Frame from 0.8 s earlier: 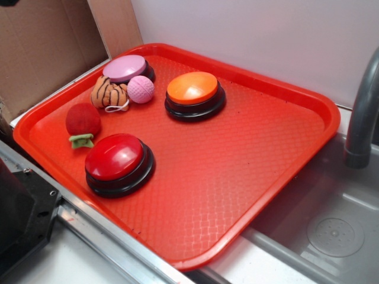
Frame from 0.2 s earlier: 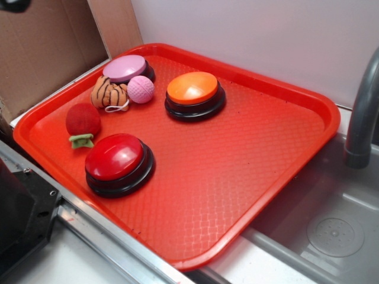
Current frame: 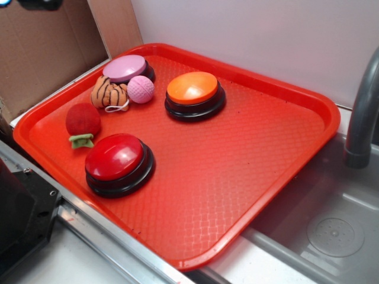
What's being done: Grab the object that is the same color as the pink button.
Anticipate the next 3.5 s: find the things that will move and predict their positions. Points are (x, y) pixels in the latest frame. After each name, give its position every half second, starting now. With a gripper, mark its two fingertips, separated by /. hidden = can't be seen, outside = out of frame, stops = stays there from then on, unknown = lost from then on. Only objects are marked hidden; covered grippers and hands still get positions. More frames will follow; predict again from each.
pink textured ball: (141, 89) (141, 89) (141, 89) (142, 89) (140, 84) (133, 71) (125, 58) (119, 47)
robot's right gripper: (11, 3)/(53, 5) (63, 25)/(113, 12) (100, 53)/(142, 39) (115, 81)/(154, 68) (127, 95)/(163, 82) (134, 95)/(159, 84) (128, 73)/(151, 68) (112, 42)/(135, 40)

